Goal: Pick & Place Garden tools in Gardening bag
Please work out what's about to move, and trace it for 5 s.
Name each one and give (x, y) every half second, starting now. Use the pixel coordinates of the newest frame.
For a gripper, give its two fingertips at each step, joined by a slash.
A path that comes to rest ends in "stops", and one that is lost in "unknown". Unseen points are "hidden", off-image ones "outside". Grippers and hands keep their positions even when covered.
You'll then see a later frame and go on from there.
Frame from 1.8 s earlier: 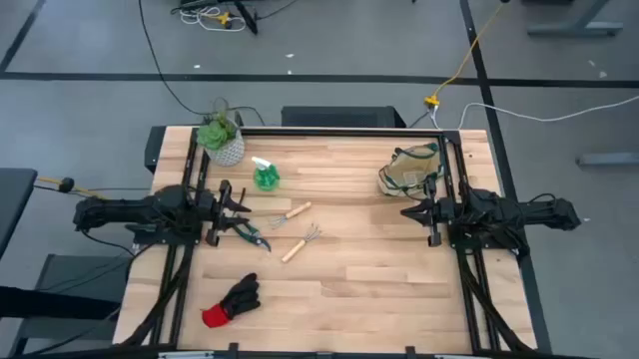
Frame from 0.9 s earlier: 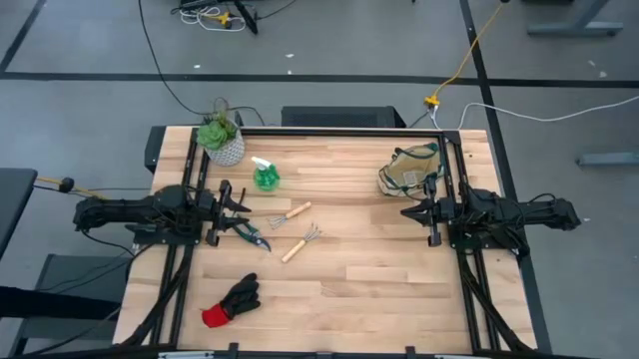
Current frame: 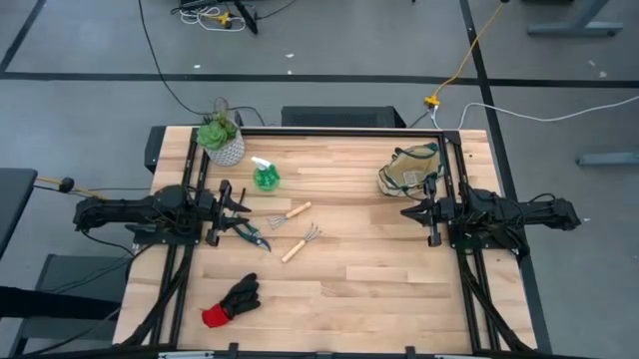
robot's left gripper: (252, 212)/(250, 221) (252, 212)/(250, 221) (252, 212)/(250, 221) (252, 212)/(250, 221) (252, 212)/(250, 221) (252, 212)/(250, 221) (251, 210)/(249, 219) (250, 206)/(248, 214) (245, 201)/(243, 210) (240, 194)/(238, 203) (239, 195)/(238, 198)

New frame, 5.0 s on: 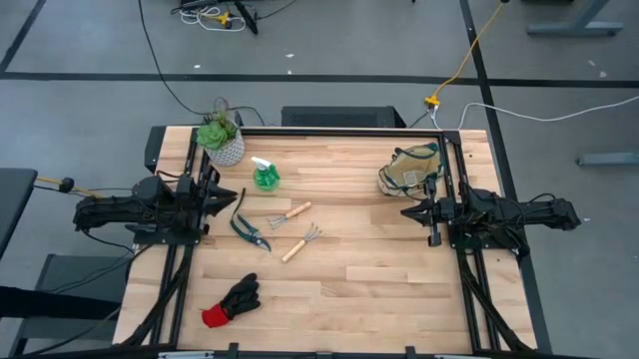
robot's left gripper: (239, 195)/(238, 198) (238, 197)/(238, 198) (238, 197)/(238, 197) (238, 196)/(238, 196) (236, 194)/(236, 194) (238, 186)/(238, 186) (244, 181)/(244, 181) (254, 181)/(254, 181) (259, 182)/(259, 182) (258, 179)/(258, 179) (266, 170)/(266, 170)

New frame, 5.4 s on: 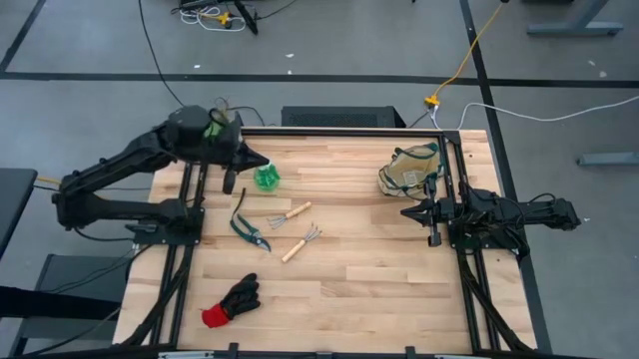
robot's left gripper: (270, 162)/(270, 162) (271, 154)/(271, 155) (268, 152)/(268, 152) (263, 147)/(263, 148) (260, 143)/(261, 145) (257, 136)/(259, 147) (254, 133)/(258, 148) (248, 134)/(252, 148) (254, 141)/(254, 156) (262, 150)/(258, 164) (264, 156)/(258, 170)

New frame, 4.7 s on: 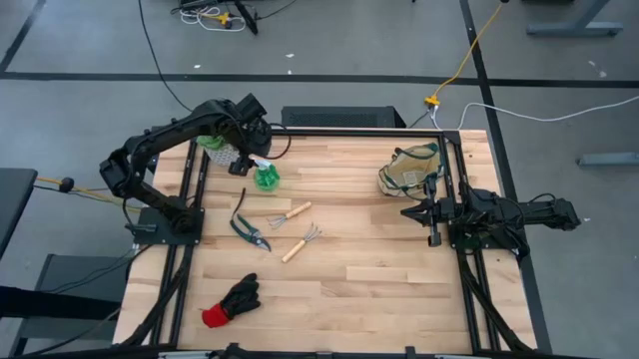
green spray bottle: (266, 176) (266, 176) (266, 176) (267, 175) (269, 175) (269, 176) (272, 177) (282, 177) (292, 177) (307, 176) (326, 177)
robot's left gripper: (263, 153)/(258, 167) (264, 157)/(259, 171) (263, 157)/(257, 170) (262, 159)/(259, 167) (261, 162)/(260, 166) (261, 165)/(260, 168) (262, 167)/(261, 170) (263, 166)/(262, 169) (273, 165)/(273, 168) (295, 162)/(294, 166) (314, 165)/(313, 169)

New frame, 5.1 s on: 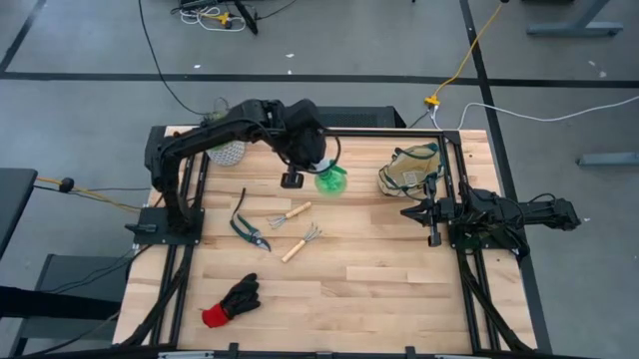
green spray bottle: (329, 177) (338, 187) (342, 201) stops
robot's left gripper: (316, 166)/(315, 170) (324, 176)/(323, 180) (327, 189)/(326, 193) stops
robot's right gripper: (401, 213)/(401, 212) (401, 213)/(401, 212) (401, 212)/(401, 211) (401, 207)/(401, 206) (401, 208)/(401, 207) (403, 205)/(403, 204) (412, 189)/(412, 188) (411, 174)/(411, 172) (392, 168)/(393, 165) (372, 183)/(374, 169) (362, 192)/(363, 172)

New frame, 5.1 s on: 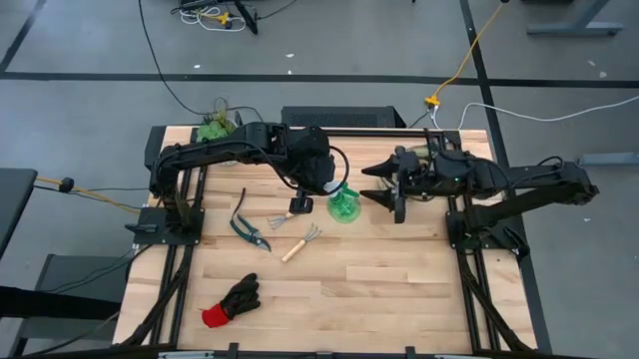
green spray bottle: (342, 203) (342, 203) (342, 203) (342, 203) (342, 203) (342, 203) (342, 203) (342, 203) (354, 192) (376, 176) (394, 164)
robot's right gripper: (360, 192)/(362, 172) (350, 198)/(352, 177) (336, 192)/(340, 172) (334, 192)/(337, 176) (334, 190)/(335, 181) (334, 189)/(335, 183) (334, 188)/(335, 184) (335, 189)/(335, 185) (353, 173)/(353, 170) (381, 152)/(382, 149) (398, 143)/(400, 140)

